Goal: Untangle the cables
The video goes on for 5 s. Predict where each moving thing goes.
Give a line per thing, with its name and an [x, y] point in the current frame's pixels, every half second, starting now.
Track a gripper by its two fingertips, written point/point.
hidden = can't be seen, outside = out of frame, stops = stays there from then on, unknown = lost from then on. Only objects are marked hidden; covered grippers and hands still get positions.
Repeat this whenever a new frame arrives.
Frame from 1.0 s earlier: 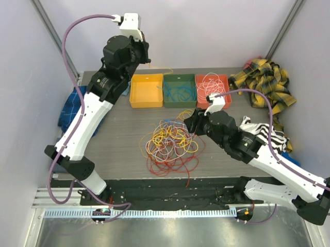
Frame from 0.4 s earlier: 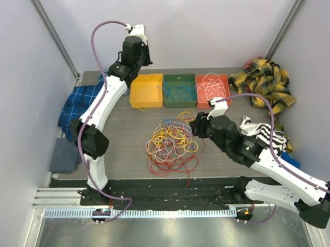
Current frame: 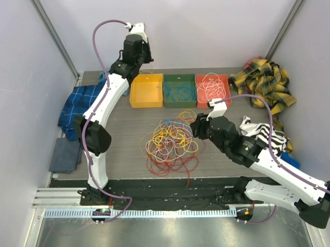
yellow cable: [168, 135] [168, 135] [168, 135] [168, 135] [168, 135] [168, 135] [161, 119] [134, 91] [137, 81] [142, 89] [142, 92]
robot's left gripper: [149, 52]/[150, 52] [150, 60]/[154, 60] [143, 64]/[161, 62] [154, 121]/[172, 122] [145, 129]/[162, 129] [150, 131]/[157, 131] [153, 124]/[153, 124] [112, 54]/[113, 54] [124, 55]/[124, 55] [134, 67]/[134, 67] [139, 57]/[139, 57]
robot's right gripper: [191, 124]/[200, 123] [192, 125]/[201, 124] [193, 124]/[201, 123] [192, 127]/[200, 127] [190, 130]/[198, 130] [191, 130]/[198, 130] [191, 130]/[199, 130] [190, 128]/[197, 128] [188, 128]/[195, 127] [191, 125]/[198, 125] [194, 124]/[202, 123]

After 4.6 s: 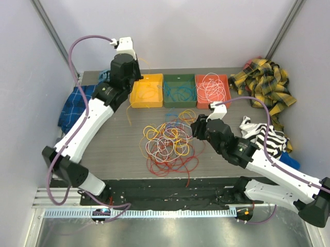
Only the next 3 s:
yellow cable: [139, 93] [143, 91] [145, 88] [147, 80] [147, 86] [146, 90] [146, 90]
robot's left gripper: [136, 66]/[136, 66] [138, 56]/[138, 56] [137, 59]/[137, 59] [135, 48]/[136, 48] [131, 61]/[146, 58] [125, 72]/[144, 66] [123, 129]/[143, 127]
robot's right gripper: [192, 124]/[199, 124] [195, 123]/[203, 123] [196, 125]/[204, 124] [197, 125]/[205, 125] [198, 126]/[205, 126] [201, 124]/[209, 124] [198, 124]/[210, 124]

